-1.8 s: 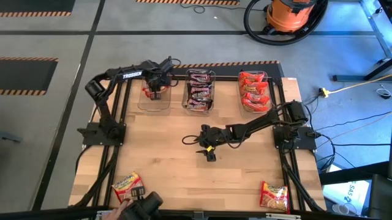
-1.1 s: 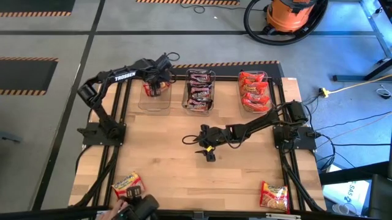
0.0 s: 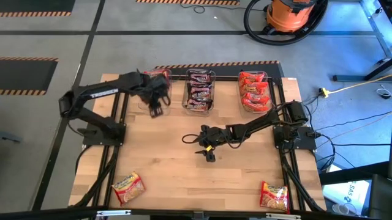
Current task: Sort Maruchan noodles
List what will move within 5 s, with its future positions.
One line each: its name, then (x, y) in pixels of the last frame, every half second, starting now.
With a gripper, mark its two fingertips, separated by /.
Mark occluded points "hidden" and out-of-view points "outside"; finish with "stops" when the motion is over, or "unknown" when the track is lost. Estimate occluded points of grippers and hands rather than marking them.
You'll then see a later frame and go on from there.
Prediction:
red and yellow Maruchan noodle packet: (129, 188) (129, 188) (129, 188) (129, 189) (143, 178) (170, 169) (178, 166) (177, 163) (178, 163) (180, 163) (182, 163)
robot's left gripper: (156, 100)/(158, 105) (140, 136)/(142, 141) (132, 175)/(135, 179) (122, 180)/(126, 184) (143, 167)/(145, 173) (176, 157)/(175, 163) (173, 159)/(172, 165) (170, 163)/(169, 169) (172, 161)/(171, 167) (174, 161)/(173, 167) (175, 161)/(174, 166)
robot's right gripper: (195, 152)/(194, 142) (195, 152)/(195, 143) (195, 155)/(196, 145) (195, 153)/(196, 143) (195, 152)/(196, 142) (197, 149)/(198, 139) (194, 152)/(195, 142) (187, 154)/(189, 145) (181, 161)/(183, 154) stops

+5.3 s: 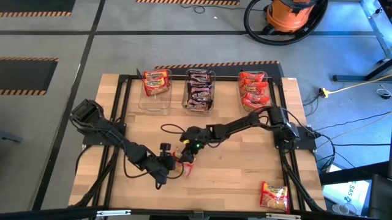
red and yellow Maruchan noodle packet: (183, 163) (183, 163) (183, 157) (185, 148) (187, 144) (186, 145) (186, 145) (188, 146) (191, 147) (194, 147) (197, 146)
robot's left gripper: (176, 160)/(175, 166) (176, 160)/(176, 166) (173, 159)/(172, 165) (172, 156)/(172, 162) (181, 146)/(181, 153) (181, 138)/(183, 148) (184, 140)/(186, 149) (185, 146)/(185, 151) (185, 147)/(185, 149) stops
robot's right gripper: (178, 162)/(181, 156) (180, 163)/(181, 158) (181, 160)/(181, 159) (186, 144)/(186, 144) (191, 146)/(191, 146) (191, 145)/(191, 145) (188, 147)/(188, 147) (187, 148)/(187, 148) (196, 148)/(196, 142) (210, 151)/(211, 143) (210, 149)/(211, 142)

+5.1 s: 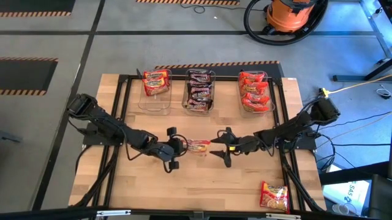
robot's left gripper: (188, 147)/(188, 149) (190, 146)/(190, 148) (190, 145)/(190, 149) (191, 139)/(192, 150) (197, 137)/(197, 148) (199, 140)/(198, 151) (196, 134)/(196, 145) (196, 136)/(196, 147) (193, 138)/(192, 148) (189, 142)/(188, 150) (187, 143)/(187, 147)
robot's right gripper: (209, 151)/(211, 142) (199, 157)/(201, 145) (196, 150)/(197, 146) (196, 148)/(197, 144) (197, 149)/(198, 145) (197, 148)/(197, 144) (197, 148)/(198, 144) (197, 148)/(198, 144) (196, 149)/(196, 145) (191, 151)/(192, 145) (191, 154)/(192, 146)

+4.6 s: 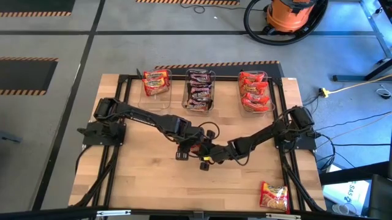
red and yellow Maruchan noodle packet: (190, 147) (190, 147) (184, 140) hidden hidden (159, 89) (158, 92) stops
robot's left gripper: (189, 142)/(188, 149) (187, 143)/(186, 147) (180, 137)/(180, 141) (164, 124)/(165, 128) (154, 102)/(156, 107) (153, 84)/(154, 89) (149, 89)/(150, 93) (152, 93)/(154, 97) (154, 92)/(155, 96) (154, 86)/(156, 92) (156, 87)/(160, 93)
robot's right gripper: (191, 150)/(192, 143) (192, 156)/(193, 147) (194, 156)/(196, 148) (198, 151)/(200, 143) (196, 153)/(198, 145) (196, 152)/(198, 144) (196, 152)/(198, 144) (196, 152)/(198, 144) (196, 152)/(198, 144) (196, 153)/(198, 145) (197, 159)/(198, 151)

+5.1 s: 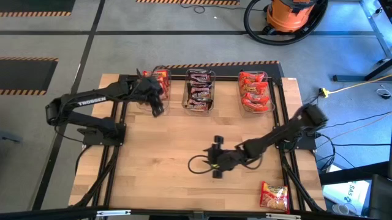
red and yellow Maruchan noodle packet: (274, 197) (274, 197) (274, 197) (264, 195) (251, 186) (238, 174) (224, 162) (220, 158) (220, 148) (223, 152) (223, 152)
robot's left gripper: (159, 95)/(162, 101) (173, 133)/(173, 140) (174, 138)/(174, 146) (174, 138)/(174, 146) (175, 137)/(175, 145) (179, 139)/(179, 147) (189, 145)/(189, 152) (197, 154)/(197, 162) (197, 153)/(197, 161) (199, 153)/(198, 160) (205, 150)/(205, 157)
robot's right gripper: (201, 160)/(202, 152) (244, 177)/(245, 173) (274, 193)/(274, 193) (270, 195)/(270, 195) (243, 178)/(243, 177) (217, 157)/(218, 157) (209, 135)/(209, 135) (230, 177)/(230, 177) (204, 150)/(204, 150) (229, 149)/(229, 149) (237, 156)/(238, 154)

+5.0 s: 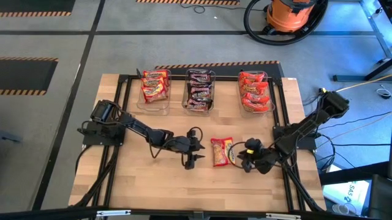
red and yellow Maruchan noodle packet: (223, 152) (223, 152) (223, 152) (220, 153) (217, 155) (214, 156) (206, 152) (205, 150) (203, 151) (201, 152) (199, 150)
robot's left gripper: (205, 150)/(205, 157) (206, 147)/(206, 154) (211, 149)/(211, 156) (211, 148)/(211, 155) (211, 148)/(211, 155) (201, 147)/(201, 155) (191, 146)/(191, 154) (196, 146)/(195, 155) (196, 140)/(196, 152) (197, 147)/(196, 158) (196, 146)/(195, 157)
robot's right gripper: (237, 156)/(238, 154) (231, 156)/(237, 149) (226, 154)/(232, 150) (219, 154)/(223, 149) (215, 158)/(218, 152) (215, 157)/(215, 154) (207, 156)/(208, 153) (207, 153)/(207, 151) (204, 155)/(205, 152) (203, 156)/(203, 153) (201, 153)/(201, 151)

